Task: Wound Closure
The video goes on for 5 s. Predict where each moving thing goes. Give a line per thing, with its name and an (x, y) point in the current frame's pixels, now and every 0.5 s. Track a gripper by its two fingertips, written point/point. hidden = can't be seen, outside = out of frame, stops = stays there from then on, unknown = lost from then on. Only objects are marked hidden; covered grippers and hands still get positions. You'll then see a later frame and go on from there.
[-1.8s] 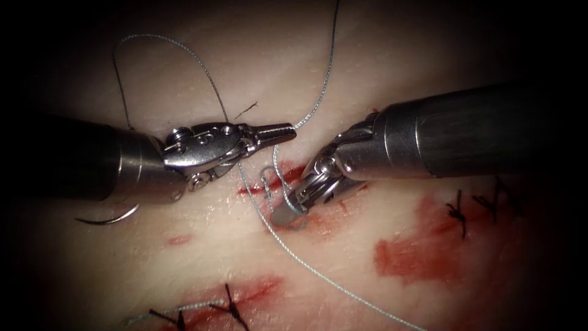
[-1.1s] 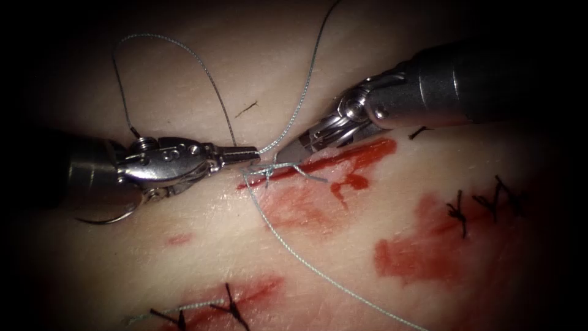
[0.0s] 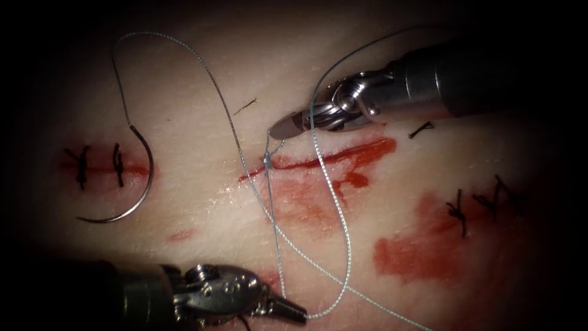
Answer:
pale green suture thread: (320, 179) (324, 179) (327, 179) (332, 182) (336, 180) (335, 138) (314, 101) (301, 92) (292, 96) (283, 100) (285, 101)
short green suture tail: (277, 139) (270, 124) (270, 123) (272, 132) (272, 132) (274, 116) stops
left gripper: (306, 313)/(303, 320) (315, 318)/(312, 325) (318, 320)/(315, 327) (324, 325)/(320, 330) (326, 322)/(322, 329) (317, 196)/(316, 205) (299, 119)/(300, 127) (291, 92)/(294, 100) (275, 99)/(278, 107) (259, 106)/(262, 114) (256, 118)/(259, 125)
right gripper: (269, 131)/(272, 137) (263, 113)/(266, 121) (264, 115)/(268, 124) (264, 124)/(268, 134) (265, 124)/(268, 133) (284, 74)/(288, 120) (248, 115)/(248, 121) (221, 167)/(220, 176) (226, 153)/(225, 161) (232, 138)/(230, 146) (245, 124)/(241, 130)

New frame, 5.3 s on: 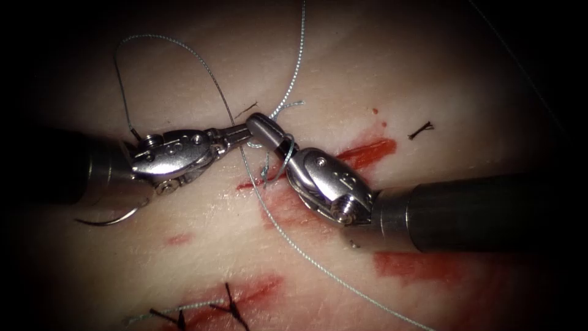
pale green suture thread: (288, 101) (286, 100) (284, 99) (290, 100) (284, 97) (270, 93) (275, 95) (277, 97) (264, 103) (258, 102) (261, 106)
short green suture tail: (275, 116) (275, 116) (275, 116) (276, 116) (278, 115) (279, 113) (278, 114) (279, 117) (285, 134) (288, 168) (287, 204)
left gripper: (255, 126)/(258, 133) (260, 126)/(262, 134) (259, 133)/(262, 141) (267, 134)/(270, 142) (273, 139)/(276, 147) (270, 142)/(273, 149) (270, 141)/(273, 149) (269, 138)/(272, 145) (249, 108)/(251, 117) (245, 83)/(248, 90) (254, 63)/(256, 71)
right gripper: (254, 115)/(248, 120) (260, 111)/(253, 115) (262, 109)/(254, 113) (281, 115)/(259, 116) (300, 118)/(258, 116) (291, 112)/(251, 110) (286, 114)/(253, 114) (272, 116)/(265, 120) (279, 133)/(272, 138) (287, 157)/(281, 166) (282, 199)/(277, 208)

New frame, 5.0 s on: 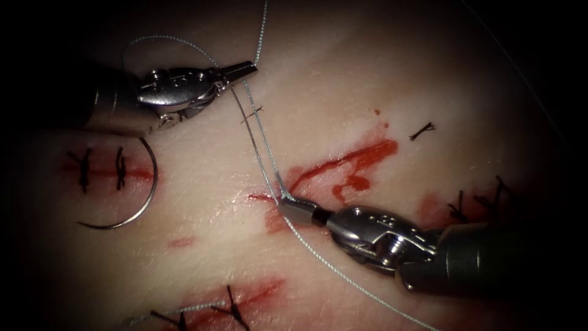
pale green suture thread: (261, 106) (259, 101) (253, 103) (248, 105) (245, 106) (245, 106) (246, 106) (250, 107) (257, 112) (267, 125) (268, 127)
short green suture tail: (287, 204) (287, 196) (276, 195) (266, 194) (260, 194) (260, 195) (261, 196) (265, 198) (270, 205) (274, 225) (275, 227)
left gripper: (254, 63)/(256, 71) (247, 47)/(250, 54) (241, 39)/(244, 46) (234, 31)/(237, 39) (230, 29)/(233, 36) (230, 32)/(232, 40) (230, 33)/(232, 40) (235, 31)/(238, 38) (250, 24)/(252, 31) (278, 10)/(281, 18) (286, 25)/(289, 34)
right gripper: (282, 199)/(277, 208) (283, 189)/(278, 199) (275, 192)/(271, 201) (266, 194)/(264, 203) (260, 194)/(258, 204) (257, 196)/(255, 206) (258, 198)/(256, 208) (263, 201)/(260, 211) (273, 198)/(269, 217) (294, 170)/(283, 220) (292, 141)/(271, 181)

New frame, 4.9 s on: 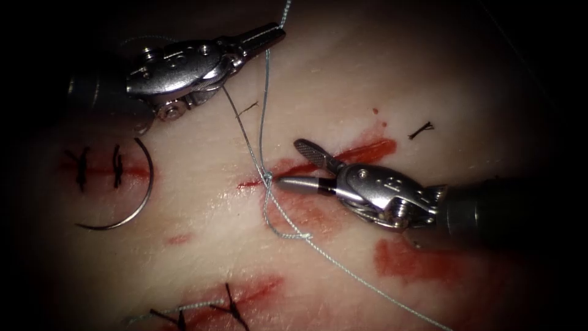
pale green suture thread: (266, 127) (276, 127) (278, 127) (278, 127) (278, 127) (281, 127) (285, 127) (227, 69) (198, 81) (215, 112) (215, 112)
left gripper: (281, 26)/(285, 34) (303, 23)/(307, 32) (310, 25)/(313, 34) (310, 25)/(313, 34) (309, 25)/(313, 34) (308, 25)/(312, 34) (307, 25)/(311, 34) (233, 9)/(237, 17) (214, 60)/(221, 71) (191, 72)/(188, 77) (275, 136)/(259, 195)
right gripper: (296, 143)/(276, 183) (274, 137)/(253, 175) (256, 129)/(234, 166) (242, 127)/(219, 163) (234, 128)/(212, 165) (231, 130)/(215, 157) (227, 136)/(221, 147) (288, 115)/(268, 154) (329, 123)/(311, 163) (330, 121)/(312, 162) (338, 119)/(321, 158)

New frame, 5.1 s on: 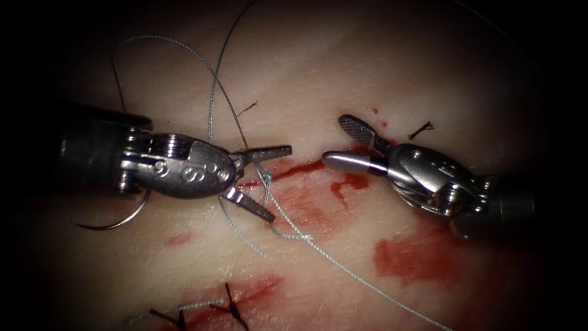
short green suture tail: (275, 227) (275, 227) (275, 218) (277, 210) (279, 208) (282, 177) (285, 145) (288, 137) stops
left gripper: (291, 149)/(273, 219) (302, 213)/(285, 255) (301, 218)/(294, 239) (297, 198)/(293, 223) (298, 182)/(290, 225) (297, 160)/(293, 187) (295, 137)/(295, 149) (299, 130)/(300, 140) (303, 128)/(304, 138) stops
right gripper: (340, 119)/(322, 157) (340, 118)/(323, 157) (339, 118)/(321, 157) (338, 120)/(320, 159) (337, 126)/(318, 165) (333, 138)/(315, 177) (329, 150)/(311, 189) (305, 150)/(287, 188) (279, 147)/(259, 184) (265, 145)/(243, 180) (250, 142)/(226, 175)

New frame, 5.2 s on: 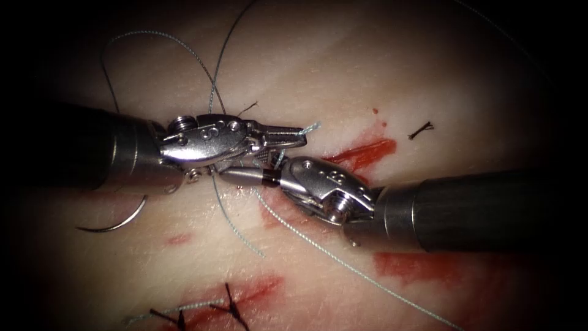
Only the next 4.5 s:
short green suture tail: (293, 139) (293, 138) (293, 137) (293, 138) (290, 135) (237, 102) (171, 65) (186, 77) stops
left gripper: (304, 131)/(306, 142) (304, 131)/(305, 141) (303, 131)/(305, 141) (303, 131)/(305, 141) (301, 128)/(302, 139) (249, 95)/(250, 105) (171, 54)/(178, 74) (159, 57)/(177, 107) (152, 80)/(155, 95) (114, 172)/(112, 190)
right gripper: (244, 141)/(220, 174) (246, 144)/(221, 177) (248, 147)/(223, 179) (237, 153)/(225, 170) (235, 151)/(223, 169) (269, 138)/(248, 175) (308, 133)/(290, 172) stops

